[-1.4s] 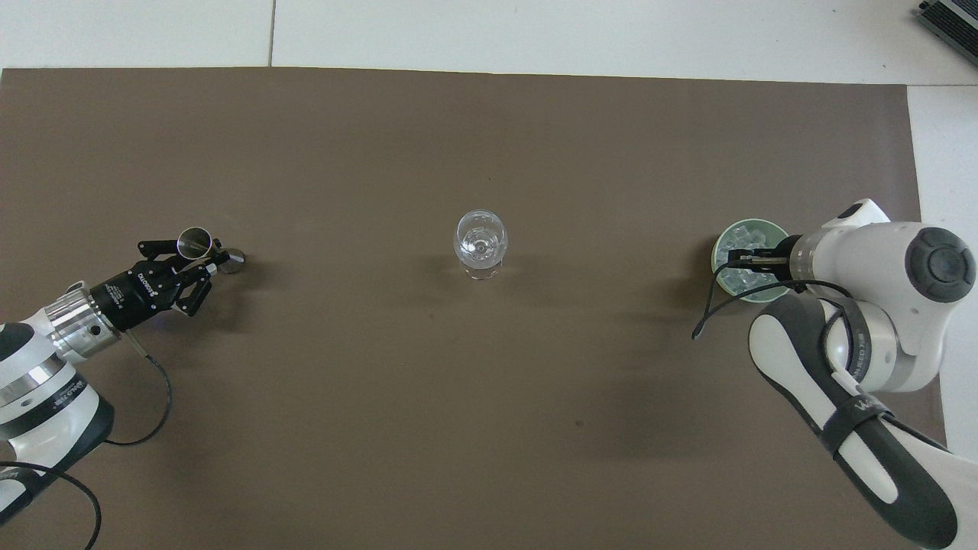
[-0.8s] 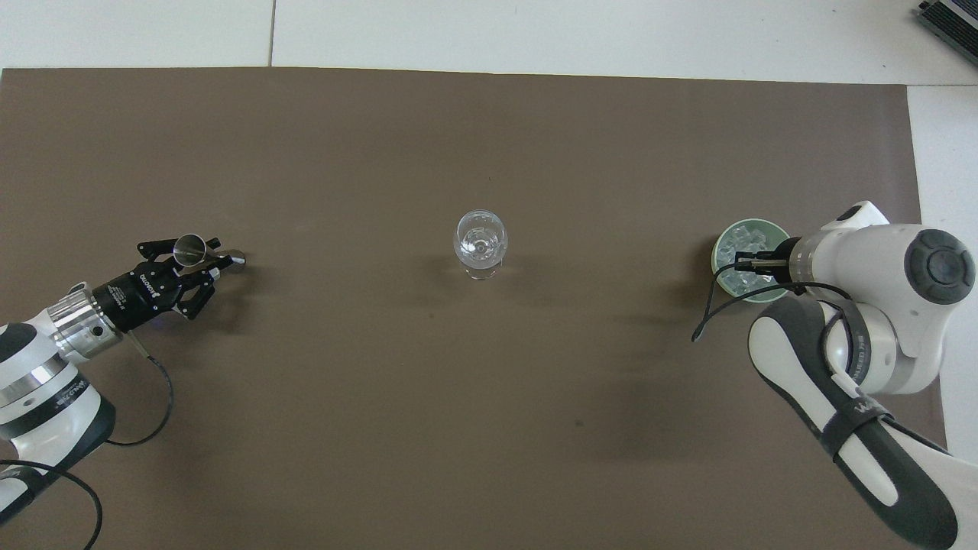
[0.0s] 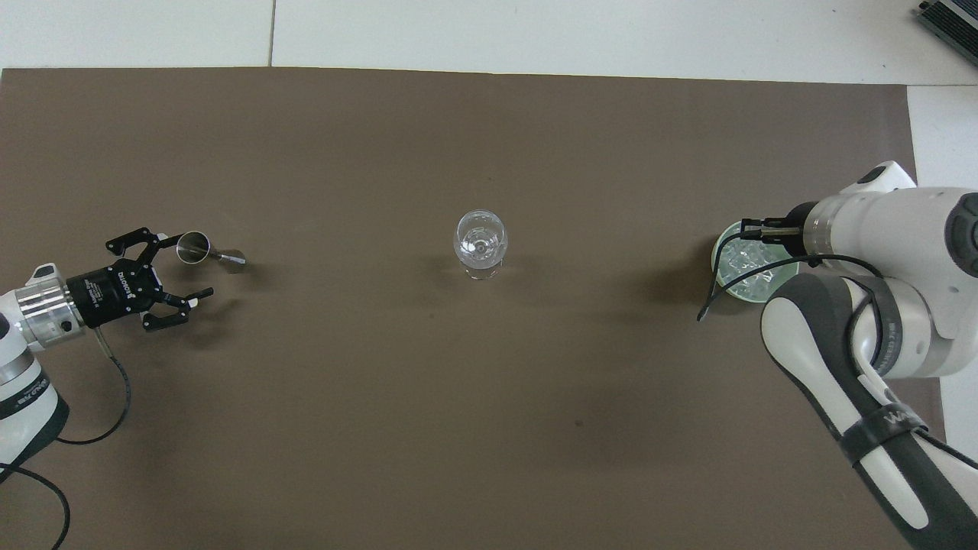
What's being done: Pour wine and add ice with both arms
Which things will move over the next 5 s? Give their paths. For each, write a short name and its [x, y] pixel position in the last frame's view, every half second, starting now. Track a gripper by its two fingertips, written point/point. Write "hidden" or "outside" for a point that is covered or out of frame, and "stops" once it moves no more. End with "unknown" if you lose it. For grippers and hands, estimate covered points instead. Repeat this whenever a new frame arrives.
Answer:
clear ice cube: [744, 235] [676, 207] [565, 195] [500, 216] [488, 223] [482, 227] [474, 231] [476, 236] stops
robot's left gripper: [188, 237]/[212, 286] [164, 249]/[169, 304] [142, 248]/[123, 302] [113, 233]/[82, 280] [92, 234]/[41, 267] [111, 255]/[41, 270] [111, 269]/[29, 272] [55, 291]/outside [80, 304]/outside [84, 308]/outside [89, 305]/[0, 300]
robot's right gripper: [766, 232]/[747, 231] [695, 202]/[677, 198] [586, 191]/[568, 182] [508, 222]/[489, 213] [509, 226]/[491, 218] [500, 232]/[482, 224] [495, 235]/[476, 227] [499, 237]/[473, 226] [506, 235]/[474, 222] [573, 217]/[523, 199] [712, 245]/[646, 231]

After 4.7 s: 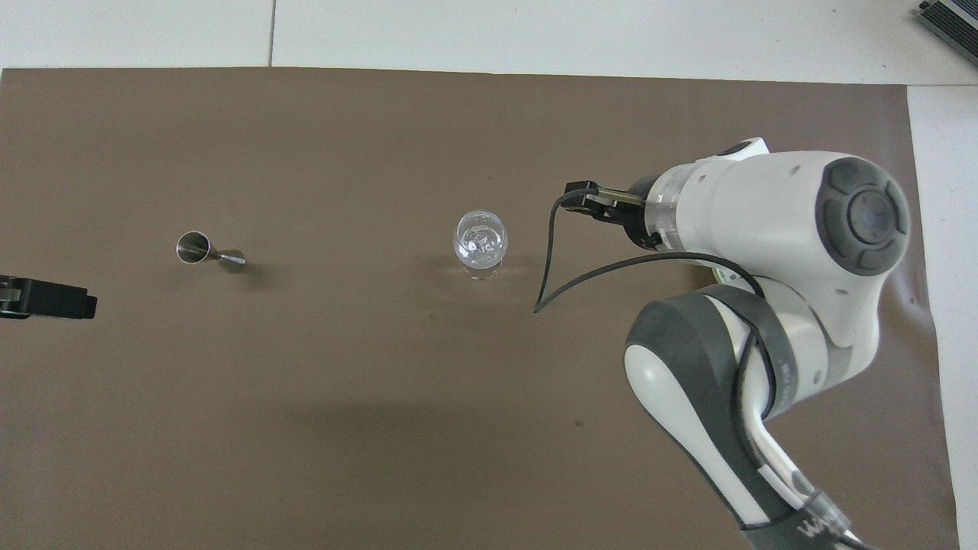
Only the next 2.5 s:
robot's right gripper: [619, 219]/[567, 202] [746, 263]/[676, 249] [823, 262]/[742, 257] [871, 245]/[783, 237] [872, 247]/[787, 245] [863, 252]/[778, 252]

